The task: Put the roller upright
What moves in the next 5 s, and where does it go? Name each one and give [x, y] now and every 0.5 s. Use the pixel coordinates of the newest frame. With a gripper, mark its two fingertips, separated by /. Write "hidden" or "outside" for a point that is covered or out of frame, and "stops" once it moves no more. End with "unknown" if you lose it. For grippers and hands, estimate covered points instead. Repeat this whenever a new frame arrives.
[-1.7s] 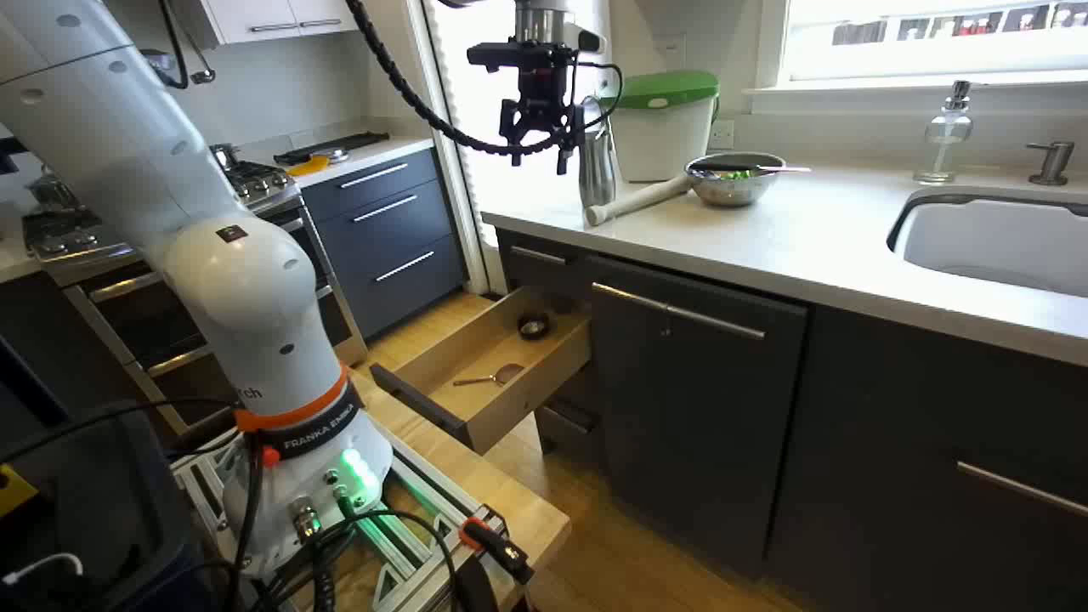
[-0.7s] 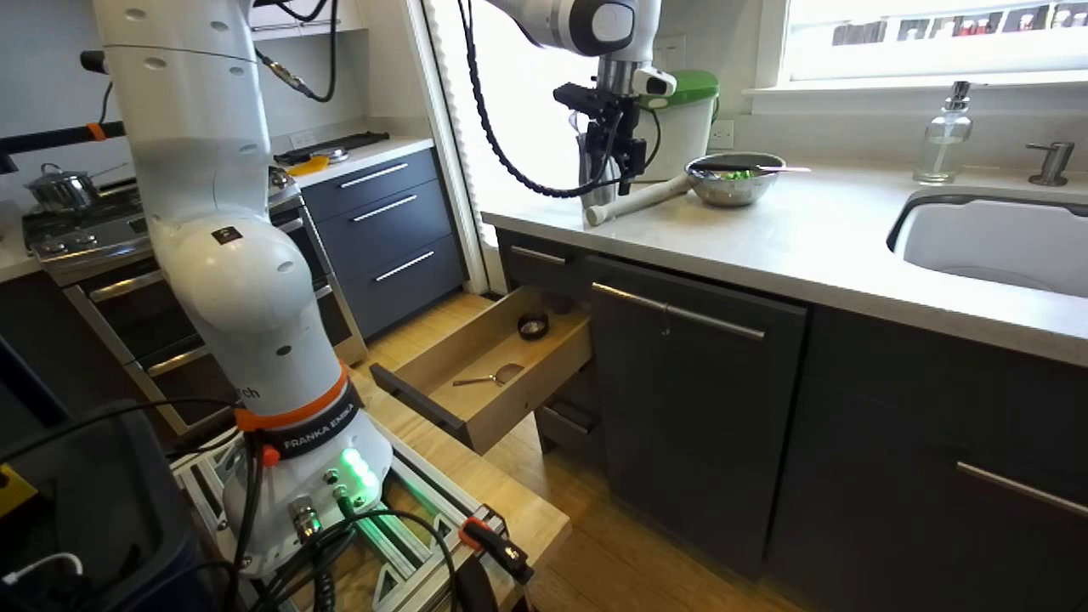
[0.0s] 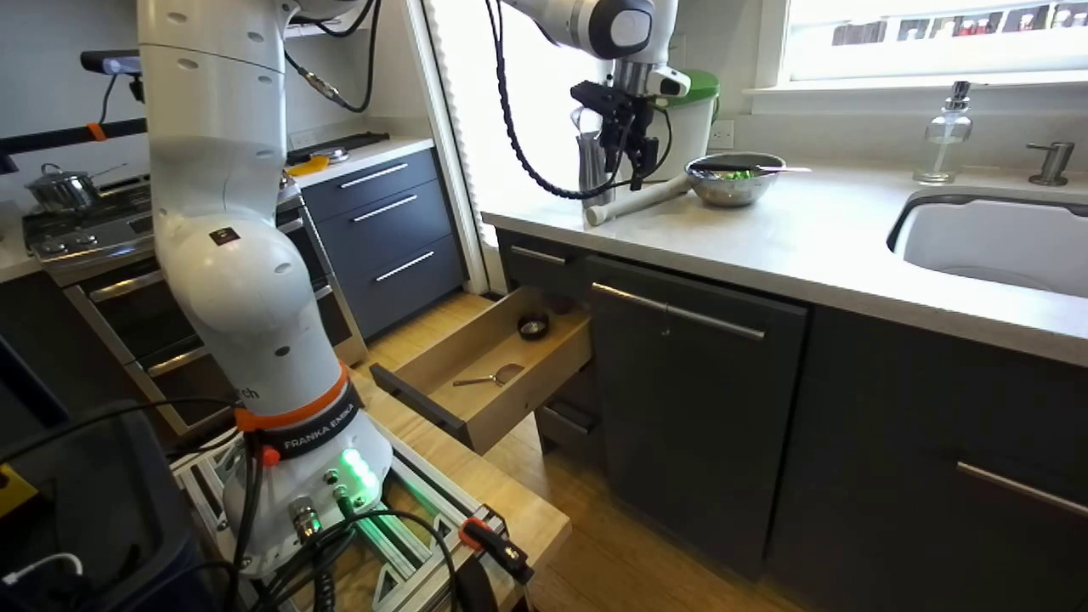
wooden rolling pin: [648, 195] [648, 195] [648, 195] [648, 195] [648, 195] [648, 195] [647, 195] [646, 194] [654, 119] [678, 68] [668, 70]
gripper: [635, 190]/[611, 174] [658, 184]/[635, 168] [673, 190]/[651, 176] [684, 184]/[662, 170] [697, 183]/[675, 169] [678, 190]/[656, 177] [673, 196]/[658, 190] [674, 193]/[662, 189] [683, 111]/[669, 109] [699, 49]/[683, 48] [688, 72]/[672, 68]

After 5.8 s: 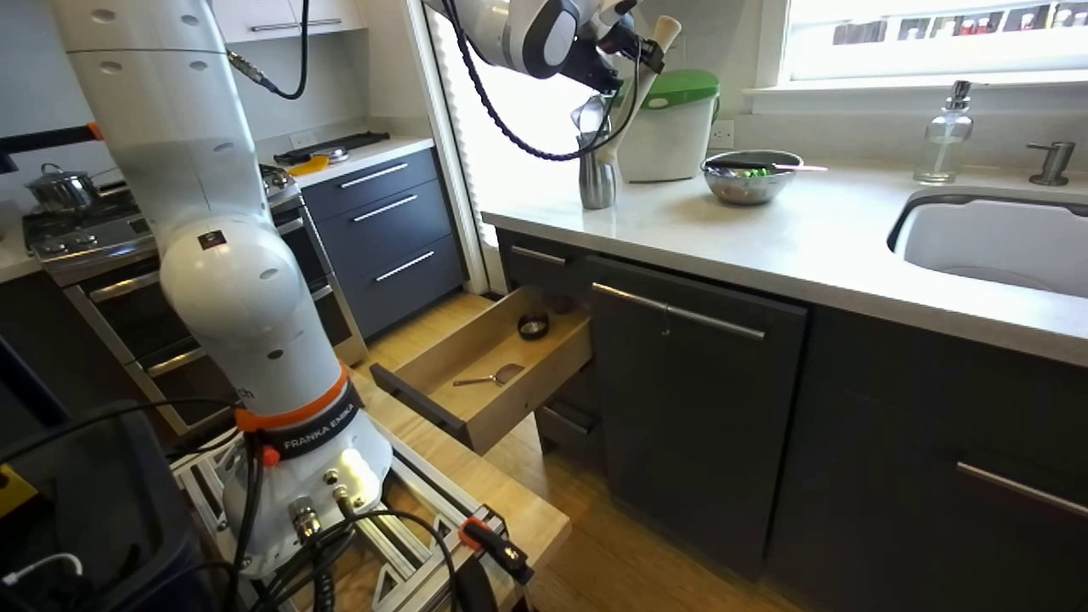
wooden rolling pin: [637, 92] [649, 92] [660, 92] [664, 96] [659, 109] [658, 125] [658, 129] [657, 136] [655, 142] [647, 144] [646, 144]
gripper: [659, 68]/[644, 63] [684, 34]/[667, 33] [676, 57]/[661, 57] [673, 61]/[658, 61] [664, 74]/[650, 74] [666, 93]/[652, 92] [665, 101]/[651, 99] [664, 103]/[650, 101] [665, 113]/[649, 111] [669, 110]/[639, 105] [669, 107]/[640, 101]

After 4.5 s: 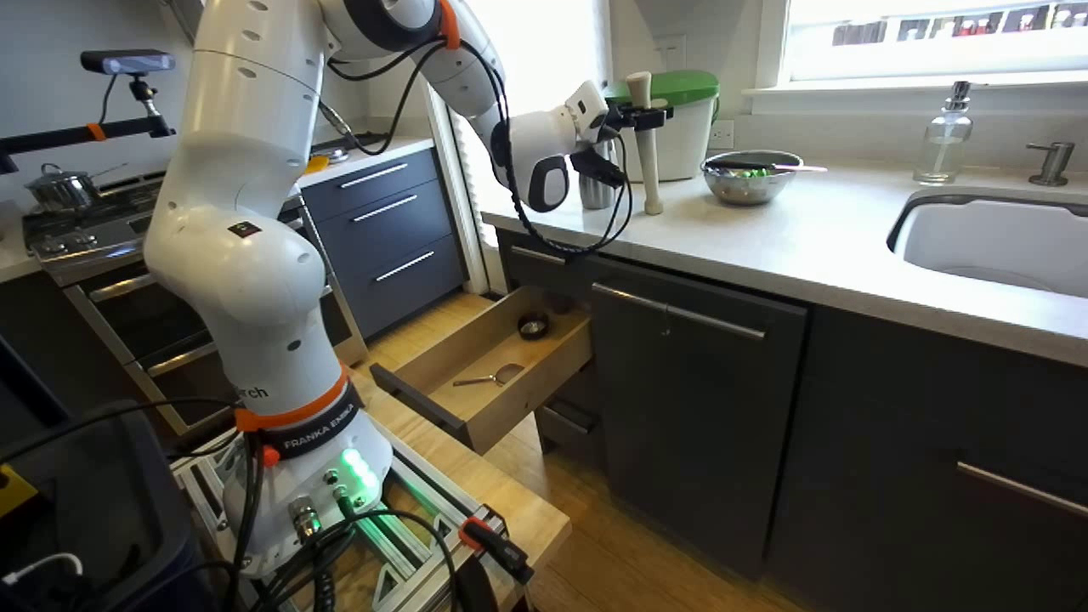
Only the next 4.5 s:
gripper: [669, 109]/[639, 104] [669, 106]/[640, 101] [672, 96]/[649, 92] [674, 88]/[654, 85] [676, 89]/[646, 84] [675, 78]/[645, 73] [669, 41]/[637, 37] outside outside outside

